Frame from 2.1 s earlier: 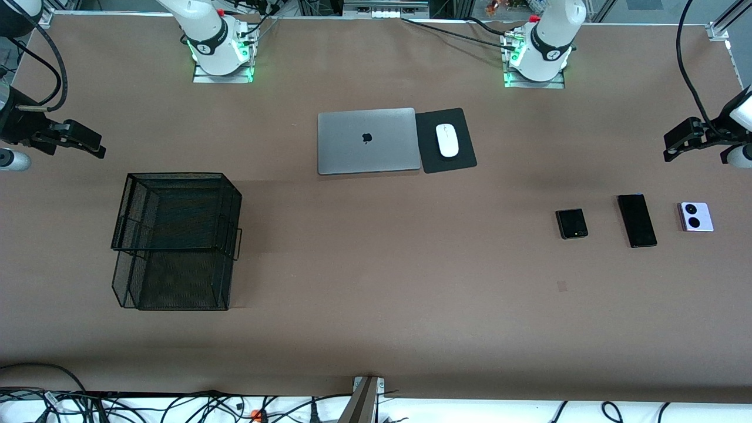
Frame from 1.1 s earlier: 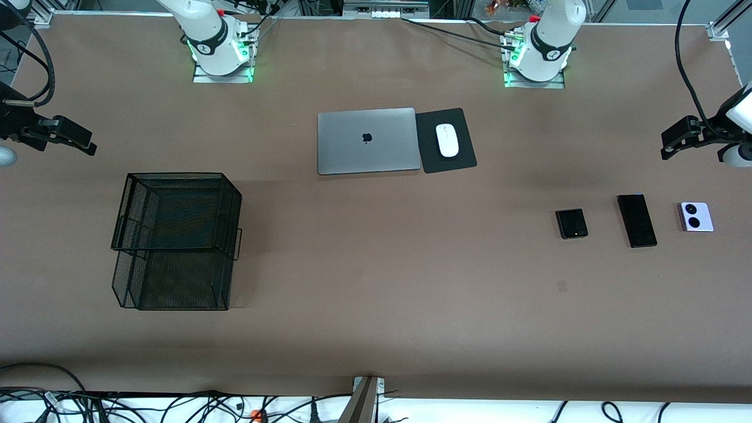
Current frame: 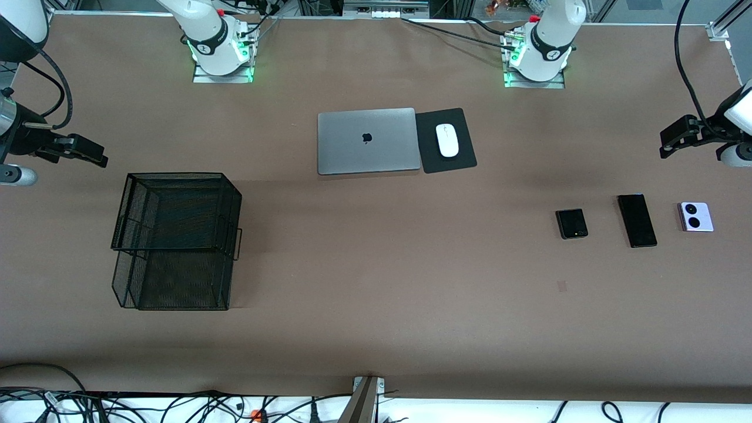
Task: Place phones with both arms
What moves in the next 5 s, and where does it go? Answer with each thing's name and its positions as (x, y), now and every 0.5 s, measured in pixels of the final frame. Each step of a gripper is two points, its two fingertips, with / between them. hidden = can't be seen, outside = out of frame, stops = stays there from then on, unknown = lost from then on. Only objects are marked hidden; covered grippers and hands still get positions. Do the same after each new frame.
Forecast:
robot's left gripper: (663, 154)/(715, 155) (651, 155)/(700, 156) (616, 206)/(656, 207) (582, 226)/(616, 227) (564, 226)/(595, 228) (559, 227)/(590, 228) (560, 224)/(586, 225) (567, 222)/(593, 223) (573, 230)/(602, 236) (546, 228)/(573, 244) (493, 217)/(511, 241)

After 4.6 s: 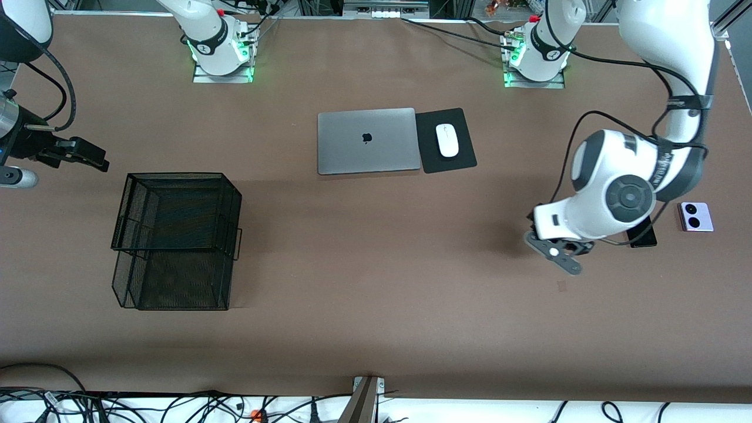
robot's left gripper: (534, 225)/(559, 244) (471, 213)/(486, 237) (434, 205)/(458, 220) (397, 212)/(422, 221) (382, 213)/(408, 218) (419, 221)/(453, 222) (513, 232)/(551, 228) (553, 236)/(591, 236) (569, 237)/(608, 240) (584, 233)/(624, 235) (616, 234)/(656, 232)
robot's right gripper: (60, 164)/(105, 168) (61, 164)/(105, 168) (61, 164)/(105, 168) (61, 164)/(105, 168) (61, 164)/(105, 168) (61, 165)/(106, 169) (90, 173)/(134, 174) (198, 186)/(239, 186) (316, 185)/(354, 192) (379, 186)/(412, 195) (379, 200)/(409, 211)

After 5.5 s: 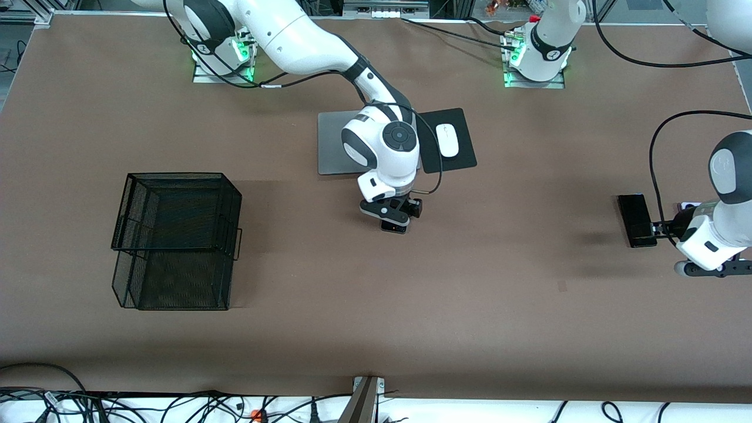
small black folded phone: (395, 217) (395, 217) (395, 217) (388, 218) (322, 203) (239, 191) (151, 190) (135, 198) (144, 209) stops
long black smartphone: (637, 221) (637, 221) (637, 221) (637, 221) (637, 221) (637, 221) (636, 221) (638, 222) (641, 229) (591, 236) (486, 230)
robot's left gripper: (635, 233)/(674, 231) (651, 233)/(691, 229) (650, 237)/(685, 232) (637, 229)/(668, 225) (632, 226)/(663, 223) (629, 222)/(659, 219) (622, 221)/(650, 218) (625, 222)/(648, 219) (632, 228)/(658, 229) (591, 237)/(621, 245) (454, 229)/(482, 235)
robot's right gripper: (378, 208)/(407, 219) (379, 211)/(407, 220) (381, 214)/(407, 220) (375, 214)/(400, 220) (327, 194)/(360, 199) (214, 196)/(250, 195) (123, 189)/(157, 185) (118, 196)/(149, 193) (129, 206)/(158, 204) (121, 215)/(155, 213) (107, 211)/(143, 210)

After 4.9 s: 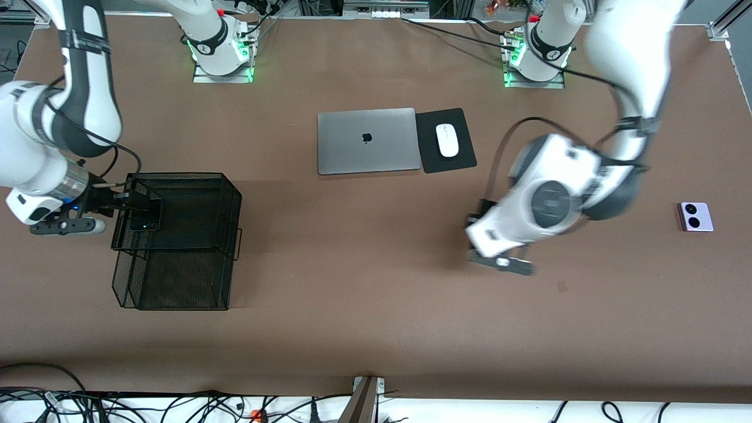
long black smartphone: (486, 230) hidden hidden hidden (397, 229) stops
robot's left gripper: (477, 230)/(506, 237) (419, 230)/(445, 236) (393, 227)/(418, 232) (385, 227)/(409, 231) (383, 226)/(411, 231) (383, 226)/(412, 231) (383, 226)/(412, 230) (388, 224)/(420, 225) (424, 236)/(458, 233) (524, 245)/(561, 236) (608, 241)/(647, 235)
robot's right gripper: (113, 213)/(148, 211) (99, 211)/(135, 210) (101, 212)/(137, 212) (102, 213)/(139, 212) (113, 215)/(149, 217) (145, 217)/(182, 220) (168, 217)/(205, 221) (167, 219)/(204, 223) (169, 219)/(206, 224) (210, 220)/(245, 225) (306, 222)/(339, 230)

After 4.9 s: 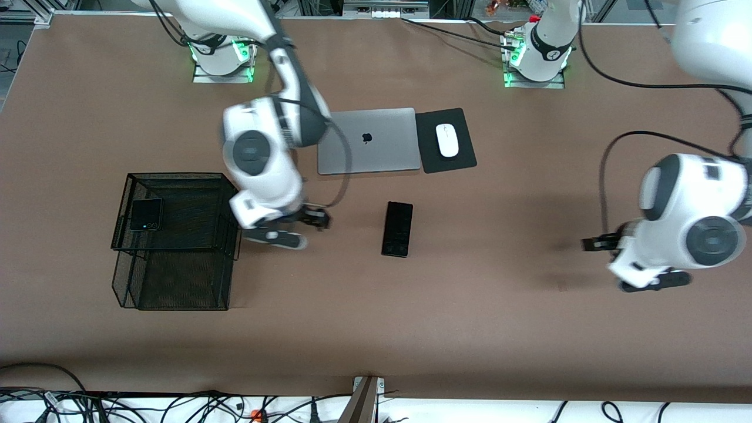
long black smartphone: (397, 229) (397, 229) (397, 229) (397, 229) (397, 229) (397, 229) (394, 230) (389, 224) (329, 211) (246, 196) (191, 189)
lilac folded phone: hidden hidden hidden (696, 216) (696, 216) (696, 216) (695, 218) (704, 219) (667, 225) (607, 233) hidden
robot's left gripper: (591, 242)/(630, 235) (642, 232)/(680, 227) (670, 215)/(705, 213) (678, 212)/(712, 212) (684, 213)/(717, 213) (680, 218)/(712, 218) (681, 221)/(709, 221) (686, 220)/(716, 222) (675, 226)/(708, 232) (612, 238)/(645, 249) (481, 227)/(511, 238)
robot's right gripper: (284, 220)/(318, 228) (355, 222)/(385, 232) (385, 219)/(413, 229) (387, 217)/(416, 226) (383, 222)/(412, 229) (382, 221)/(410, 229) (384, 222)/(408, 228) (376, 217)/(402, 224) (344, 198)/(374, 204) (237, 194)/(270, 196) (169, 184)/(198, 181)

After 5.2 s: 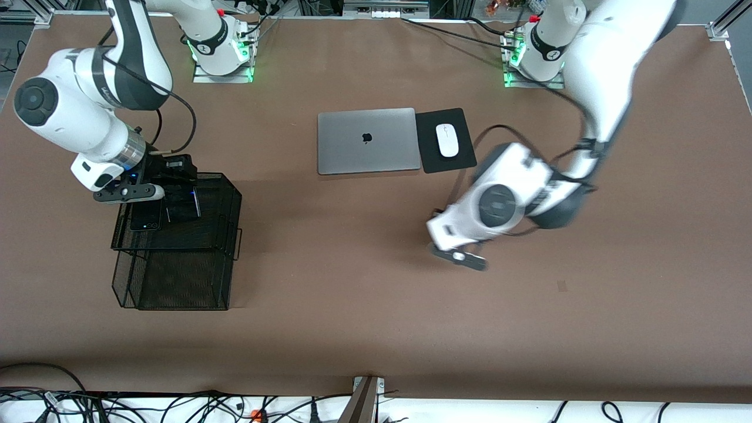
long black smartphone: (180, 189) (182, 201) (190, 208) stops
robot's left gripper: (438, 223)/(466, 233) (385, 228)/(411, 233) (366, 222)/(391, 223) (377, 227)/(409, 226) (479, 238)/(517, 236) (588, 213)/(634, 215) (669, 176)/(719, 177) (662, 153)/(713, 155) stops
robot's right gripper: (165, 185)/(193, 183) (165, 196)/(193, 196) (176, 202)/(203, 202) (171, 207)/(204, 207) (158, 201)/(193, 199) (215, 205)/(252, 211) (314, 212)/(347, 223) (358, 208)/(389, 216) (363, 218)/(393, 224) (363, 224)/(393, 227) (367, 224)/(393, 225)

